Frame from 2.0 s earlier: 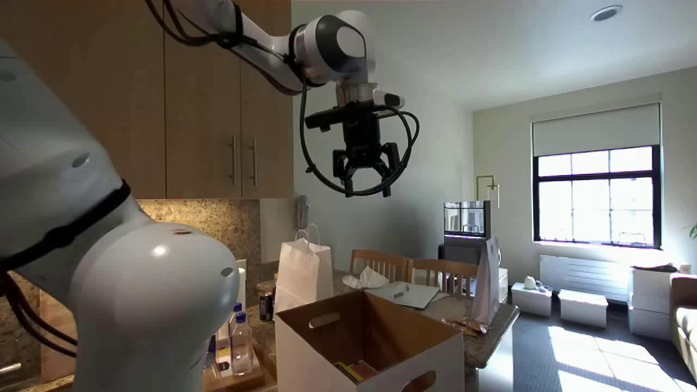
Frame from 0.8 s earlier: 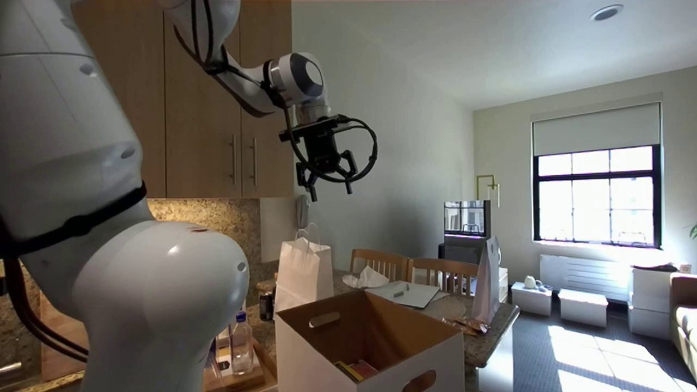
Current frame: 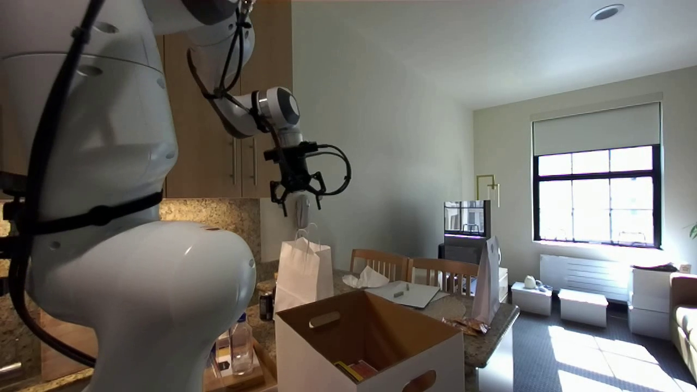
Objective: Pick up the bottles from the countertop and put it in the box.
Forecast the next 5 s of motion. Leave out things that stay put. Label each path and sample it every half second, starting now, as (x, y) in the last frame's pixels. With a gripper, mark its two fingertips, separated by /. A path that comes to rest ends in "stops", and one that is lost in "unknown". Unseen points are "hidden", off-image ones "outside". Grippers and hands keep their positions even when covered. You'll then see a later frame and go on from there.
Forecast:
gripper: (319, 210)/(289, 217) (284, 233)/(254, 240) (273, 234)/(243, 243) (272, 249)/(246, 256) (246, 276)/(223, 283) (238, 283)/(218, 288) (231, 297)/(210, 300) (235, 312)/(211, 314) (240, 315)/(215, 316) (237, 315)/(211, 316) (238, 308)/(212, 310)

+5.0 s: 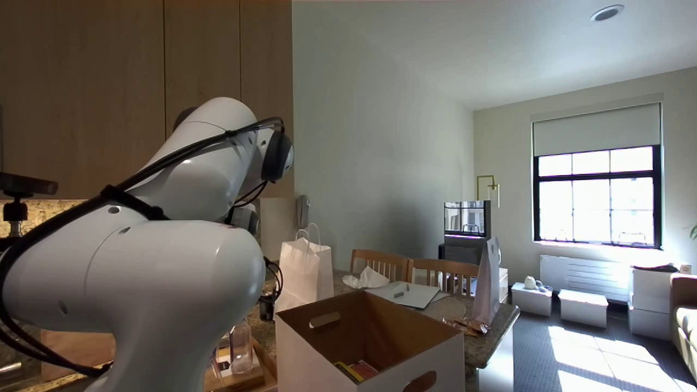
gripper: (238, 308)/(212, 310) (242, 314)/(215, 315) (244, 317)/(218, 318) (245, 308)/(217, 310) (252, 310)/(224, 313) (249, 315)/(222, 317) (242, 317)/(229, 318) (240, 319)/(231, 319) (246, 314)/(224, 316) (249, 312)/(221, 315) (248, 321)/(223, 323)

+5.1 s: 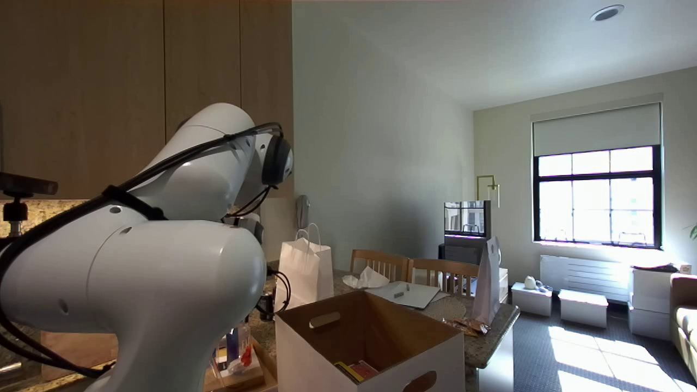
clear Fiji water bottle with blue cap: (237, 343) (234, 344) (234, 341) (236, 321) (246, 289) (254, 269) (268, 253) (293, 242) (317, 243) (338, 256) (359, 273)
gripper: (246, 322)/(225, 324) (242, 322)/(231, 323) (240, 320)/(229, 321) (240, 301)/(229, 302) (248, 266)/(236, 268) (254, 248)/(243, 250) (268, 227)/(256, 230) (293, 216)/(281, 218) (317, 216)/(304, 218) (346, 221)/(333, 222) (362, 242)/(349, 242)

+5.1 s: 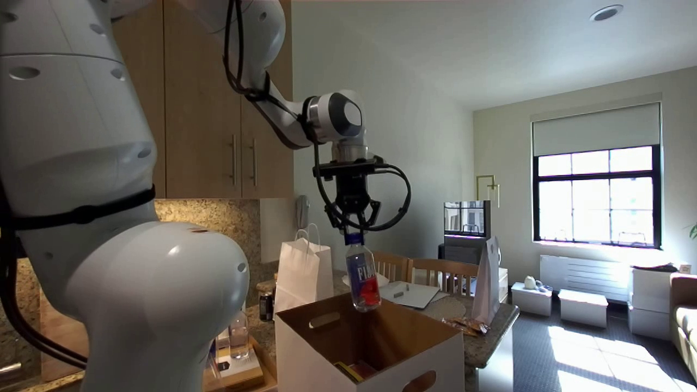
clear Fiji water bottle with blue cap: (362, 275) (362, 282) (362, 288) (363, 295) (358, 307) (354, 323) (361, 335) (379, 340) (381, 357) stops
gripper: (363, 245)/(349, 245) (359, 255)/(346, 255) (360, 261)/(347, 261) (369, 266)/(357, 263) (369, 276)/(357, 273) (362, 296)/(350, 292) (372, 306)/(361, 301) (388, 315)/(378, 311) (385, 332)/(376, 327) stops

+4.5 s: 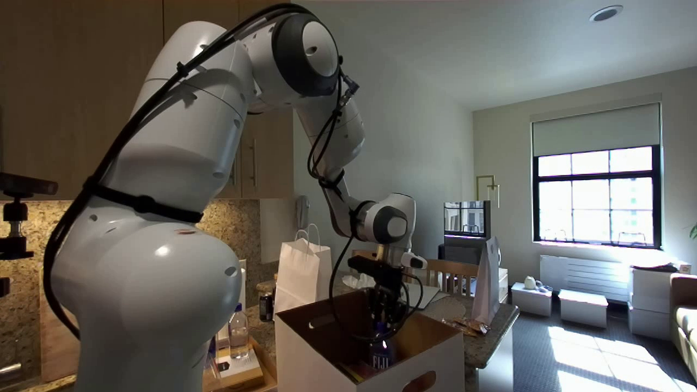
clear Fiji water bottle with blue cap: (380, 362) (380, 362) (380, 362) (388, 359) (396, 357) (375, 339) (360, 335) (349, 337) (347, 341) (346, 337) (349, 335)
gripper: (386, 336)/(377, 331) (385, 336)/(376, 331) (384, 336)/(376, 331) (397, 335)/(389, 329) (399, 334)/(391, 327) (376, 317)/(368, 312) (358, 306)/(349, 301) (353, 314)/(345, 310) (352, 319)/(343, 315) (352, 313)/(343, 309) (352, 309)/(344, 305)

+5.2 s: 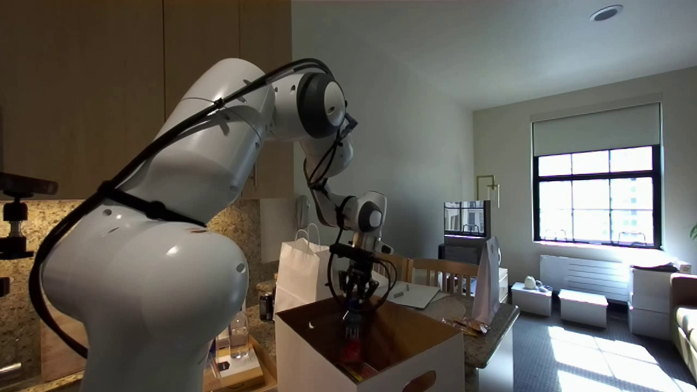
clear Fiji water bottle with blue cap: (352, 335) (360, 335) (364, 336) (360, 341) (354, 349) (341, 357) (329, 359) (322, 359) (319, 360) (318, 362) (319, 369)
gripper: (356, 311)/(347, 307) (364, 312)/(355, 308) (366, 314)/(357, 310) (363, 316)/(355, 312) (357, 326)/(348, 322) (342, 330)/(333, 326) (331, 334)/(322, 330) (324, 336)/(315, 332) (320, 336)/(311, 332) (321, 335)/(312, 331) (325, 347)/(306, 339)

